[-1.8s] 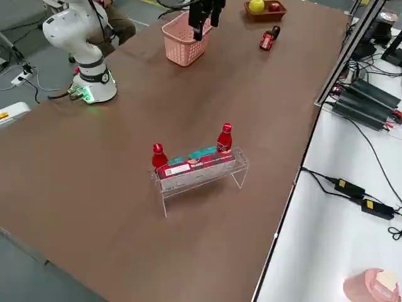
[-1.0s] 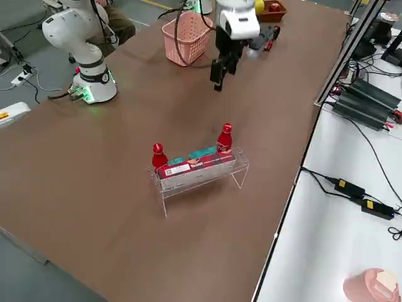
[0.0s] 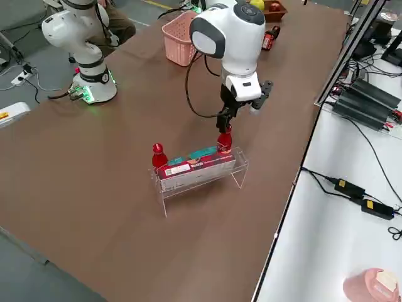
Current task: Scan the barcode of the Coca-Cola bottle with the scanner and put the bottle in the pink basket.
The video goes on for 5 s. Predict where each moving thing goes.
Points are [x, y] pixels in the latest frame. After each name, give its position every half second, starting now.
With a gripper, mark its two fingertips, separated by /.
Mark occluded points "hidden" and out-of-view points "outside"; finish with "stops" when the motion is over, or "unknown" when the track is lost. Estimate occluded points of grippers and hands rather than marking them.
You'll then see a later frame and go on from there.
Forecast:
red Coca-Cola bottle: [224, 143] [224, 143] [224, 143] [224, 143] [224, 140] [224, 123] [226, 103] [235, 71] [241, 50] [242, 45] [245, 40]
black and red barcode scanner: [269, 38] [269, 38] [269, 38] [269, 38] [269, 38] [269, 38] [269, 38] [269, 38] [269, 38] [271, 34] [275, 27]
left gripper: [222, 132]/[233, 116] [221, 135]/[231, 120] [223, 135]/[229, 123] [224, 134]/[229, 126] [224, 129]/[229, 123] [224, 110]/[228, 104] [226, 88]/[230, 82] [237, 58]/[241, 53] [243, 38]/[246, 34] [243, 34]/[246, 30] [245, 31]/[248, 28]
right gripper: [292, 0]/[305, 5] [280, 22]/[293, 28] [273, 25]/[287, 30] [268, 27]/[282, 32] [268, 27]/[281, 32] [268, 30]/[280, 35] [268, 32]/[279, 37] [269, 33]/[278, 38] [269, 33]/[277, 38] [271, 30]/[279, 34] [275, 22]/[283, 26]

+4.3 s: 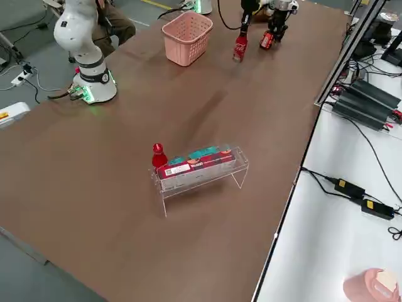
red Coca-Cola bottle: [241, 47] [244, 42] [247, 38] [250, 33] [252, 36] [253, 36] [253, 35] [254, 33] [252, 35] [250, 36] [232, 26]
black and red barcode scanner: [269, 37] [273, 30] [277, 22] [281, 14] [276, 18] [275, 19] [275, 20] [275, 21] stops
left gripper: [242, 35]/[246, 31] [244, 32]/[247, 29] [245, 29]/[249, 26] [247, 26]/[250, 23] [247, 29]/[250, 26] [248, 29]/[251, 26] [248, 28]/[251, 25] [249, 27]/[252, 24] [247, 28]/[251, 25] [246, 30]/[250, 27] outside
right gripper: [269, 33]/[277, 37] [273, 25]/[281, 29] [277, 17]/[285, 21] [281, 9]/[290, 13] [276, 13]/[285, 16] [275, 14]/[283, 18] [275, 15]/[283, 18] stops

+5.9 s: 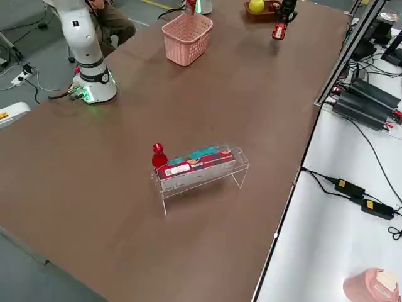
red Coca-Cola bottle: [191, 3] [194, 13] [196, 23] [199, 34] [198, 35] stops
black and red barcode scanner: [281, 28] [277, 32] [274, 36] [271, 40] stops
left gripper: outside outside outside [200, 24]/[203, 21] outside outside outside [216, 35]/[228, 21] [203, 43]/[217, 29] [199, 45]/[214, 31] [197, 46]/[213, 32]
right gripper: [278, 22]/[286, 25] [275, 26]/[283, 29] [272, 31]/[280, 34] [269, 35]/[277, 38] [273, 31]/[283, 35] [277, 27]/[288, 31] outside outside outside outside outside

